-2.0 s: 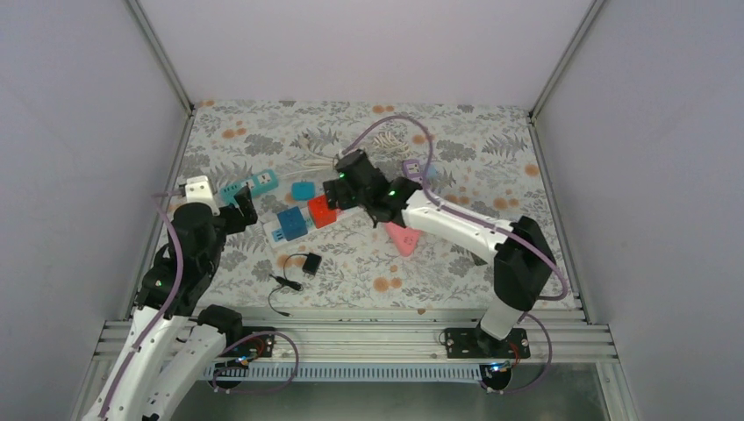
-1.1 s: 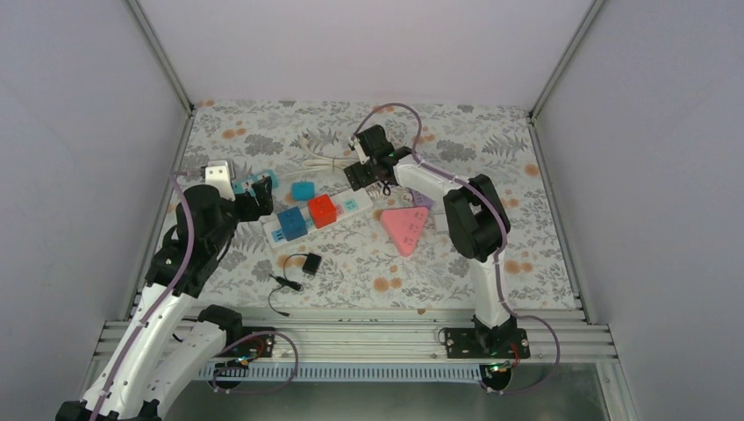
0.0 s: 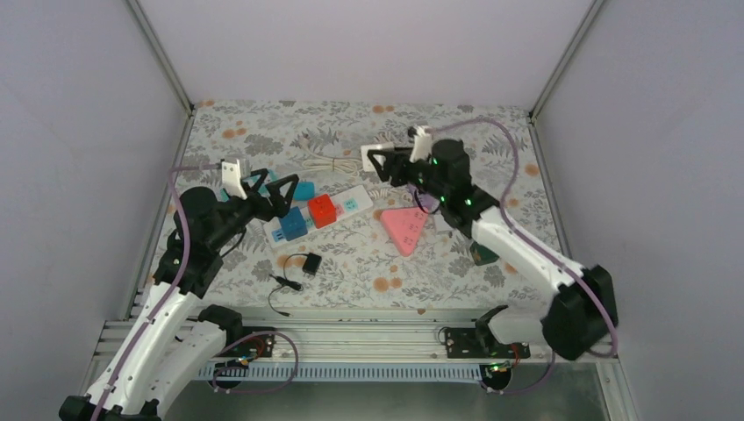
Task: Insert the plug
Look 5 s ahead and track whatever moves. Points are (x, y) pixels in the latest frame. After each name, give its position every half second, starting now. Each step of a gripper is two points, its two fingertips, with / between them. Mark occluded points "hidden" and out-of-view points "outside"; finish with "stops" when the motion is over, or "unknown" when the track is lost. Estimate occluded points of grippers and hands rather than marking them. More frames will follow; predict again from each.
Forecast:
white cube plug: (373, 157) (358, 178) (348, 184) (345, 181) (345, 172) (352, 162) (359, 165) (361, 161) (359, 160) hidden hidden
robot's left gripper: (266, 171)/(296, 177) (318, 182)/(332, 196) (338, 184)/(345, 194) (346, 191)/(349, 198) (333, 158)/(347, 172) (341, 156)/(355, 178) (352, 166)/(363, 189) (334, 149)/(360, 183) (230, 157)/(276, 161) (204, 188)/(249, 183) (201, 206)/(243, 198)
robot's right gripper: (370, 152)/(387, 150) (358, 173)/(364, 171) (348, 183)/(350, 178) (347, 185)/(346, 179) (349, 176)/(362, 164) (357, 167)/(382, 154) (348, 177)/(376, 167) (355, 170)/(375, 165) (350, 164)/(371, 158) (345, 183)/(363, 176) (345, 198)/(363, 190)

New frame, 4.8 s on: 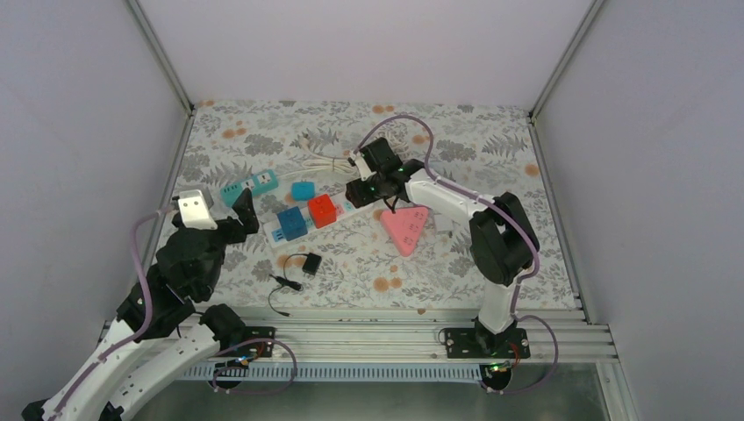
white power strip: (319, 216) (319, 216) (319, 216) (319, 216) (319, 216) (319, 216) (317, 214) (311, 200) (313, 202) stops
red cube plug: (322, 210) (322, 210) (322, 210) (322, 210) (322, 210) (322, 210) (320, 208) (312, 194) (314, 196) stops
dark blue cube plug: (292, 223) (292, 223) (292, 223) (292, 223) (292, 223) (292, 223) (290, 220) (281, 204) (284, 205) stops
robot's left gripper: (205, 197)/(248, 190) (189, 217)/(228, 208) (198, 214)/(238, 205) (198, 214)/(238, 205) (198, 213)/(239, 205) (199, 214)/(239, 206) (200, 213)/(241, 205) (201, 213)/(242, 205) (206, 212)/(248, 204) (216, 208)/(259, 201) (219, 188)/(262, 179)
robot's right gripper: (348, 196)/(365, 189) (341, 201)/(359, 193) (342, 198)/(359, 190) (340, 199)/(358, 191) (340, 200)/(359, 194) (341, 203)/(360, 196) (340, 202)/(360, 196) (332, 189)/(351, 185) (337, 192)/(357, 188) (337, 198)/(367, 190) (313, 168)/(343, 160)

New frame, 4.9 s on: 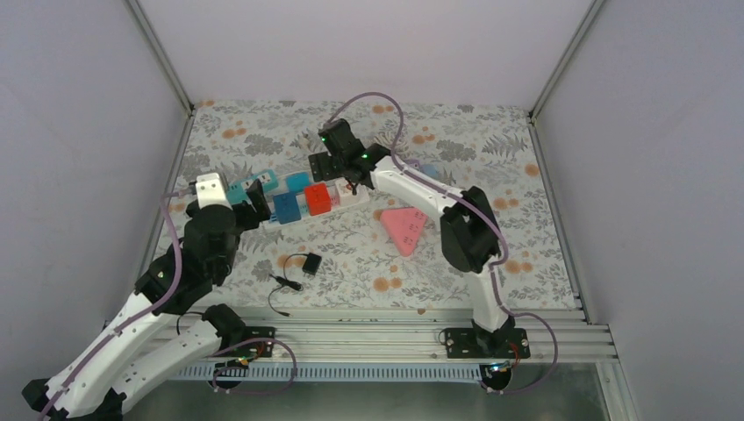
small white charger: hidden hidden hidden hidden hidden hidden (413, 178) (408, 180) (405, 181) (397, 179) (403, 202)
robot's left gripper: (216, 191)/(259, 181) (258, 176)/(295, 172) (288, 179)/(321, 180) (301, 181)/(333, 185) (307, 185)/(338, 190) (328, 187)/(358, 198) (385, 192)/(414, 208) (394, 183)/(417, 193) (405, 184)/(416, 188) (396, 178)/(402, 187) (406, 200)/(407, 212)
robot's right gripper: (314, 166)/(345, 158) (356, 177)/(389, 175) (419, 199)/(447, 205) (435, 215)/(456, 221) (435, 218)/(456, 224) (429, 196)/(445, 203) (413, 171)/(423, 181) (406, 176)/(415, 186) (406, 178)/(415, 187) (403, 181)/(422, 193) (399, 189)/(414, 200)

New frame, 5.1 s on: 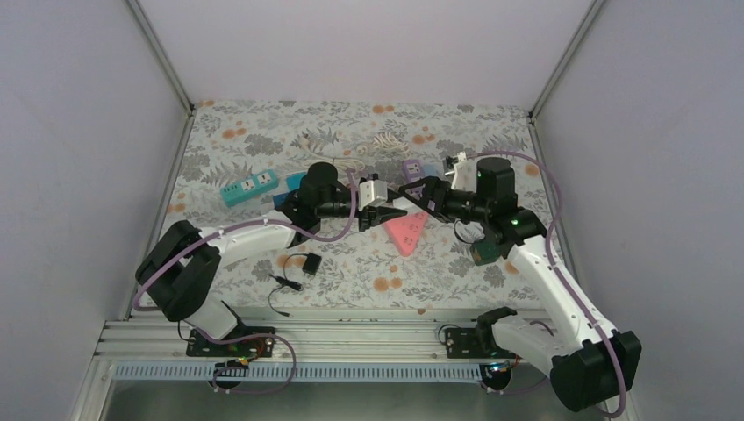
robot's left gripper: (406, 200)/(407, 212) (404, 200)/(405, 212) (383, 167)/(398, 202) (302, 154)/(340, 163) (266, 173)/(307, 174) (260, 176)/(302, 176) stops
robot's right gripper: (399, 190)/(414, 201) (398, 201)/(406, 208) (408, 192)/(418, 200) (426, 193)/(442, 201) (410, 204)/(426, 211) (408, 201)/(425, 208) (408, 202)/(424, 210) (408, 203)/(424, 211) (407, 204)/(423, 212) (402, 205)/(418, 212) (400, 205)/(416, 213)

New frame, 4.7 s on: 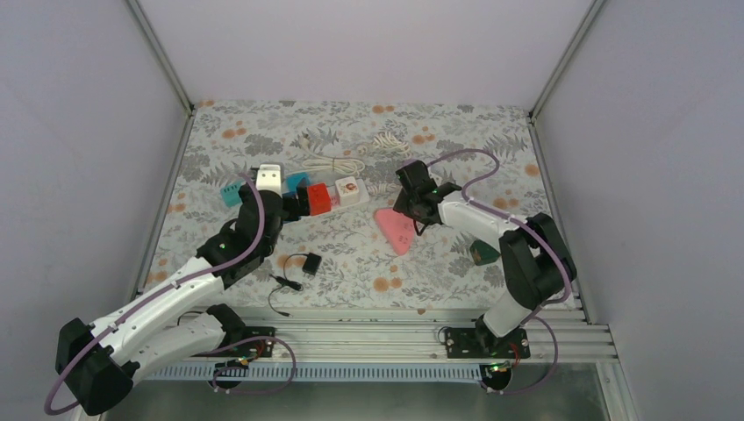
dark green cube plug: (485, 251) (485, 251) (485, 251) (485, 251) (485, 251) (483, 250) (478, 244) (453, 192) (403, 177) (373, 181) (367, 185)
robot's left gripper: (263, 179)/(304, 180) (262, 179)/(304, 179) (262, 179)/(303, 180) (262, 179)/(303, 180) (260, 177)/(301, 177) (262, 178)/(303, 179) (270, 178)/(310, 180) (288, 172)/(325, 177) (330, 149)/(353, 162) (357, 172)/(372, 177) (365, 192)/(374, 183)
robot's right gripper: (401, 205)/(417, 212) (400, 205)/(416, 213) (394, 206)/(418, 219) (404, 194)/(434, 209) (475, 203)/(504, 226) (476, 232)/(502, 257) (469, 235)/(489, 255) (450, 188)/(470, 198) (386, 179)/(396, 167) (366, 191)/(377, 173) (359, 197)/(371, 178)

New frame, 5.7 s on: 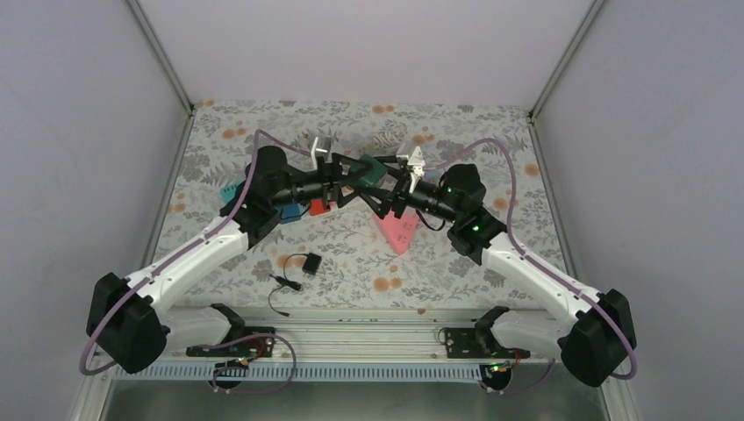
dark green cube plug: (367, 172) (360, 166) (362, 157) (371, 161) (395, 199) (407, 223) (409, 230) stops
robot's left gripper: (369, 183)/(372, 168) (364, 178)/(364, 161) (360, 177)/(359, 154) (310, 159)/(333, 148) (266, 165)/(303, 167) (242, 177)/(283, 175) stops
robot's right gripper: (355, 188)/(373, 160) (355, 182)/(367, 160) (349, 176)/(361, 157) (374, 163)/(392, 163) (394, 206)/(412, 213) (401, 218)/(420, 228) (400, 224)/(420, 234) stops

